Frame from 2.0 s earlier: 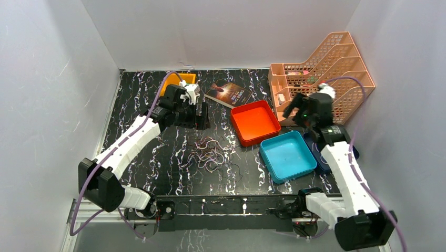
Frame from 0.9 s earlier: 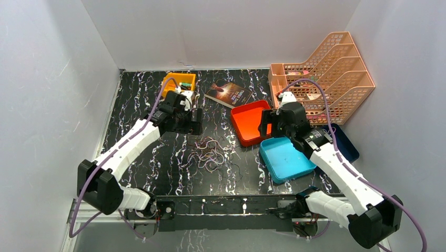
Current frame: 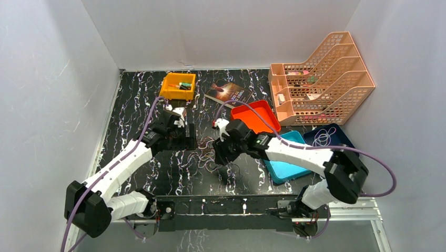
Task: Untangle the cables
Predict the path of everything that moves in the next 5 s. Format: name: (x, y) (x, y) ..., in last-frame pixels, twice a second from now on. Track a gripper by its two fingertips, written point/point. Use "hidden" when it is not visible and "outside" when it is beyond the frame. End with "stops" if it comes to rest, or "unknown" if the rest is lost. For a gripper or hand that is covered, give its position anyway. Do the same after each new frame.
white cable: (211, 153) (211, 153) (210, 154) (206, 150) (205, 143) (204, 138) (202, 129) (201, 119) (202, 118) (207, 116) (205, 120)
robot's left gripper: (180, 147)/(197, 146) (177, 142)/(194, 141) (176, 140)/(194, 140) (175, 133)/(195, 133) (174, 123)/(194, 126) (175, 122)/(194, 126) (182, 121)/(199, 131) (197, 115)/(211, 125) (214, 116)/(222, 125) (215, 118)/(215, 119) (211, 120)/(212, 120)
robot's right gripper: (215, 161)/(222, 155) (209, 158)/(213, 155) (210, 161)/(211, 160) (208, 144)/(208, 144) (206, 132)/(206, 132) (203, 126)/(203, 126) (208, 110)/(208, 110) (205, 103)/(205, 103) (204, 104)/(204, 104) (212, 102)/(212, 102) (220, 105)/(220, 105)

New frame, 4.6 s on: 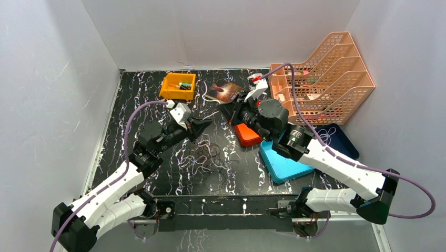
white cable: (208, 116) (205, 121) (202, 125) (203, 125) (202, 118) (197, 101) (191, 90) (179, 76) (177, 71) (191, 80) (196, 88)
robot's left gripper: (211, 119)/(212, 120) (210, 118)/(211, 119) (207, 102)/(208, 102) (207, 93)/(208, 94) (203, 71)/(204, 72) (192, 34)/(194, 35) (171, 1)/(173, 1) outside (182, 14)/(183, 15) (188, 27)/(189, 27) (194, 37)/(195, 38)
robot's right gripper: (219, 104)/(219, 104) (226, 110)/(237, 105) (211, 134)/(222, 122) (193, 127)/(200, 121) (192, 132)/(195, 129) (196, 145)/(198, 143) (199, 154)/(201, 153) (200, 158)/(202, 157) (200, 149)/(210, 140) (213, 144)/(225, 131) (208, 136)/(220, 120)

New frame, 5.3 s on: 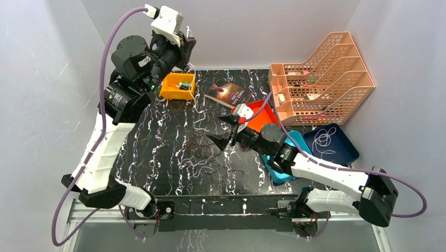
white cable: (196, 93) (196, 93) (188, 93) (193, 93) (194, 93) (194, 93) (194, 93) (194, 93) (199, 98) (209, 106) (220, 112)
robot's left gripper: (195, 39)/(196, 40) (192, 41)/(193, 41) (193, 42)/(194, 43) (194, 43)/(195, 43) (194, 43)/(195, 44) (195, 43)/(196, 44) (196, 44)/(197, 44) (196, 44)/(197, 44) (195, 57)/(197, 57) (205, 106)/(205, 106) (213, 117)/(215, 118)
robot's right gripper: (207, 133)/(218, 116) (204, 124)/(215, 110) (199, 122)/(209, 108) (201, 115)/(203, 112) (204, 113)/(205, 112) (205, 114)/(210, 108) (199, 116)/(204, 109) (198, 115)/(200, 113) (208, 111)/(208, 111) (227, 108)/(227, 108) (229, 97)/(229, 97)

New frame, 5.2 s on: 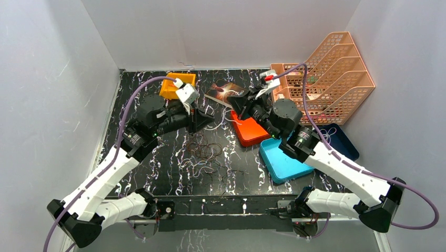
white cable: (224, 113) (224, 113) (225, 114) (225, 115) (240, 113) (279, 109) (320, 105) (300, 116) (294, 102) (316, 106) (327, 114)
robot's left gripper: (214, 117)/(215, 119) (217, 111)/(220, 117) (221, 112)/(222, 115) (221, 112)/(222, 115) (214, 109)/(223, 122) (209, 108)/(221, 121) stops
robot's right gripper: (228, 96)/(228, 96) (221, 99)/(221, 99) (217, 102)/(217, 102) (219, 102)/(219, 102) (238, 85)/(238, 85) (279, 67)/(279, 67) (324, 60)/(324, 60) (342, 58)/(342, 58) (317, 48)/(317, 48) (331, 42)/(331, 42) (367, 51)/(367, 51)

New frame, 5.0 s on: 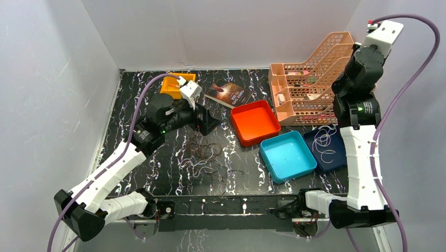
white cable: (328, 115) (324, 120) (321, 125) (321, 130) (321, 136) (321, 137) (320, 134) (319, 134) (319, 137) stops
robot's right gripper: (377, 56)/(377, 56) (387, 71)/(387, 71) (384, 89)/(384, 89) (363, 113)/(363, 113) (346, 126)/(346, 126) (339, 137)/(342, 141) (346, 124)/(356, 138) (337, 119)/(347, 130) (340, 121)/(353, 130) (342, 122)/(357, 128) (341, 125)/(355, 129)

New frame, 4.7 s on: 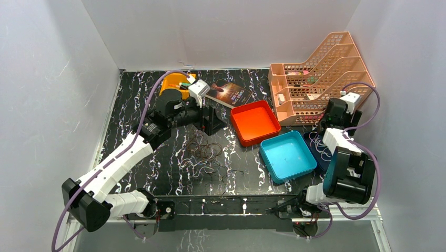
robot's left gripper: (213, 113)/(227, 124) (214, 113)/(227, 124) (215, 112)/(228, 123) (216, 113)/(229, 123) (215, 112)/(228, 123) (215, 113)/(227, 124) (215, 113)/(227, 124) (214, 113)/(227, 125) (207, 114)/(223, 124) (190, 124)/(210, 128) (180, 123)/(202, 127)
robot's right gripper: (342, 122)/(357, 128) (341, 125)/(355, 130) (346, 127)/(353, 129) (353, 124)/(353, 124) (352, 123)/(352, 123) (348, 159)/(348, 159) (349, 162)/(349, 162) (345, 148)/(347, 153) (341, 140)/(345, 146) (330, 95)/(342, 110) (318, 79)/(332, 90)

